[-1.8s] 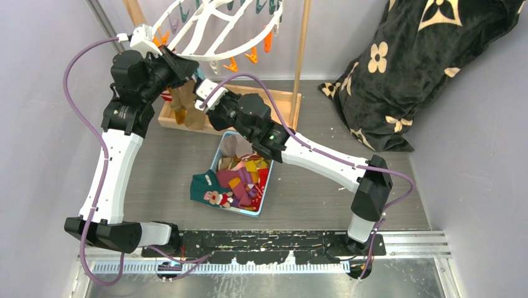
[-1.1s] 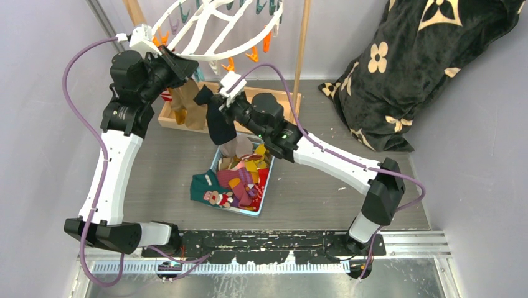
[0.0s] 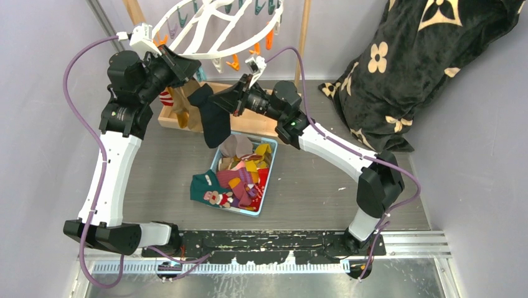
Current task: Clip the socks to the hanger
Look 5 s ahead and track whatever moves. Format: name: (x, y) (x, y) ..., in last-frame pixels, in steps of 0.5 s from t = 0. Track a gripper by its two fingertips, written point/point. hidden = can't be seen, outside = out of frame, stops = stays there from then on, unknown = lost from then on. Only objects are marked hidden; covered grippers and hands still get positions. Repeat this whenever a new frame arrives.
black sock: (212, 116) (212, 114) (212, 113) (212, 111) (212, 108) (211, 105) (212, 102) (213, 95) (215, 88) (216, 90) (218, 93)
robot's right gripper: (210, 96)/(210, 96) (211, 90)/(211, 89) (210, 92)/(210, 91) (212, 91)/(212, 91) (211, 90)/(211, 90) (211, 85)/(211, 85) (210, 82)/(210, 82) (209, 90)/(212, 86) (225, 91)/(238, 83) (226, 85)/(239, 77) (221, 73)/(231, 67)

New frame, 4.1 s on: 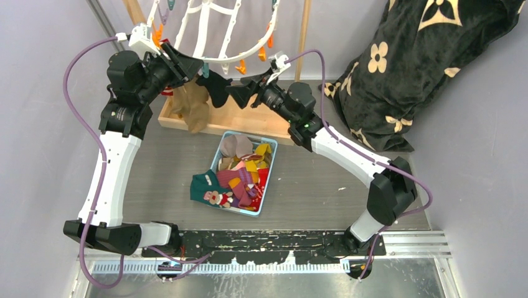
black sock: (215, 87) (217, 90) (218, 93) (216, 98) (205, 99) (194, 100) stops
robot's left gripper: (193, 64)/(202, 60) (197, 66)/(204, 62) (197, 68)/(205, 65) (197, 68)/(204, 64) (201, 72)/(209, 68) (197, 70)/(205, 67) (203, 73)/(214, 70) (204, 72)/(210, 69) (208, 68)/(211, 64) (209, 66)/(210, 63) (206, 66)/(207, 65)
robot's right gripper: (227, 87)/(240, 79) (226, 84)/(238, 76) (221, 73)/(231, 67) (227, 72)/(229, 71) (209, 80)/(211, 78) (200, 79)/(202, 77) (201, 82)/(203, 80) (200, 80)/(202, 79) (201, 80)/(202, 79) (199, 81)/(201, 80) (221, 100)/(232, 94)

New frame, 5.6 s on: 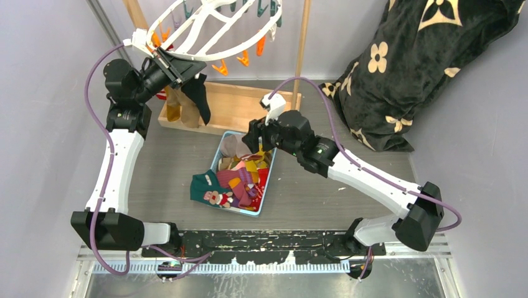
black sock: (199, 98) (203, 99) (209, 99) (217, 99) (224, 95) (229, 97) (233, 93) (233, 95) (232, 95) stops
brown socks: (186, 105) (188, 106) (191, 107) (198, 108) (204, 107) stops
red and white striped sock: (163, 92) (164, 92) (166, 92) (166, 97) (171, 98) (168, 104) stops
mustard yellow sock: (172, 105) (175, 106) (178, 106) (183, 107) (185, 109) (187, 109) stops
robot's right gripper: (244, 137)/(259, 129) (211, 94)/(228, 86) (201, 80)/(216, 72) (230, 83)/(242, 77) (230, 65)/(241, 60) (234, 62)/(237, 61) (243, 71)/(246, 70) (244, 62)/(257, 57) (239, 59)/(249, 54) (243, 57)/(248, 55) (244, 60)/(247, 58)

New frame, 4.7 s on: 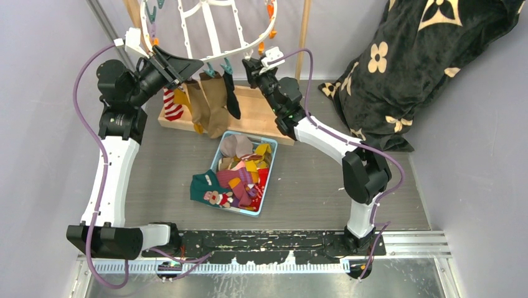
black sock: (232, 95) (227, 97) (202, 100) stops
brown socks: (209, 105) (207, 107) (186, 108) stops
red and white striped sock: (172, 104) (172, 103) hidden hidden hidden hidden (172, 92) stops
mustard yellow sock: (190, 109) (189, 110) hidden hidden (177, 107) stops
robot's left gripper: (198, 64)/(202, 61) (200, 67)/(203, 63) (205, 74)/(208, 70) (206, 74)/(210, 71) (209, 71)/(213, 68) (209, 68)/(211, 67) stops
robot's right gripper: (244, 60)/(247, 59) (238, 61)/(241, 60) (210, 78)/(213, 76) (208, 78)/(210, 77) (207, 80)/(210, 79) (205, 87)/(214, 84) (227, 73)/(231, 74) (219, 78)/(219, 81) (214, 76)/(213, 78) (211, 75)/(210, 77) (208, 89)/(218, 86)

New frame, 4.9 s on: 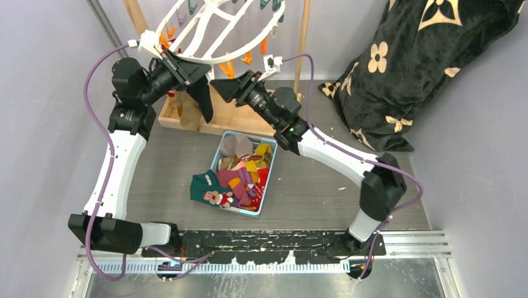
black sock: (203, 99) (203, 100) (202, 102) (202, 102) (203, 102) (205, 101) (209, 98) (217, 96) (223, 97) (228, 96) (231, 95)
brown socks: (188, 107) (188, 108) (187, 109) (188, 109) (187, 108) (188, 108) (191, 108) (195, 108) (200, 108) (205, 107) (208, 106)
red and white striped sock: (172, 92) (172, 92) (172, 91) (172, 91) (172, 91) hidden (171, 93) (172, 95) (172, 99) (172, 103) (173, 106)
mustard yellow sock: (177, 105) (177, 105) (177, 105) (177, 105) (177, 104) (177, 105) (179, 106) (182, 107) (188, 111) stops
robot's left gripper: (208, 68)/(210, 66) (205, 68)/(207, 67) (205, 69)/(207, 68) (204, 69)/(206, 68) (204, 70)/(206, 68) (203, 70)/(206, 68) (200, 71)/(210, 63) (207, 71)/(214, 66) (216, 71)/(222, 67) stops
robot's right gripper: (211, 82)/(219, 82) (196, 111)/(208, 104) (197, 91)/(207, 85) (200, 83)/(206, 79) (204, 82)/(212, 78) (213, 75)/(213, 75) (219, 84)/(219, 84) (241, 66)/(242, 66) (233, 73)/(243, 70) (234, 71)/(244, 68) (242, 67)/(254, 65)

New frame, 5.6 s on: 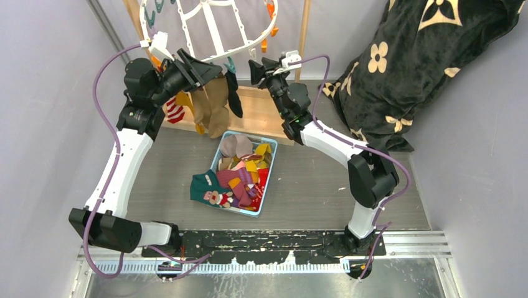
black sock: (234, 94) (234, 94) (233, 95) (230, 96) (229, 97) (229, 97) (229, 96) (202, 108) (215, 98) stops
white round clip hanger: (209, 6) (209, 6) (209, 6) (210, 7) (211, 7) (210, 7) (210, 8) (218, 11) stops
brown socks: (211, 105) (211, 105) (211, 106) (208, 106) (207, 106) (207, 106) (207, 106) (185, 111) (191, 110) stops
red and white striped sock: (175, 108) (175, 108) (174, 107) (172, 105) (173, 104) (172, 104) (172, 104) (168, 97) hidden hidden hidden
mustard yellow sock: (192, 111) (192, 111) (192, 111) (189, 110) (188, 110) (189, 110) (189, 110) (172, 111) hidden hidden hidden
robot's right gripper: (250, 61)/(261, 58) (243, 58)/(254, 55) (246, 58)/(249, 56) (244, 61)/(252, 58) (243, 59)/(252, 56) (242, 59)/(246, 57) (234, 63)/(238, 61) (217, 75)/(221, 73) (215, 78)/(219, 76) stops

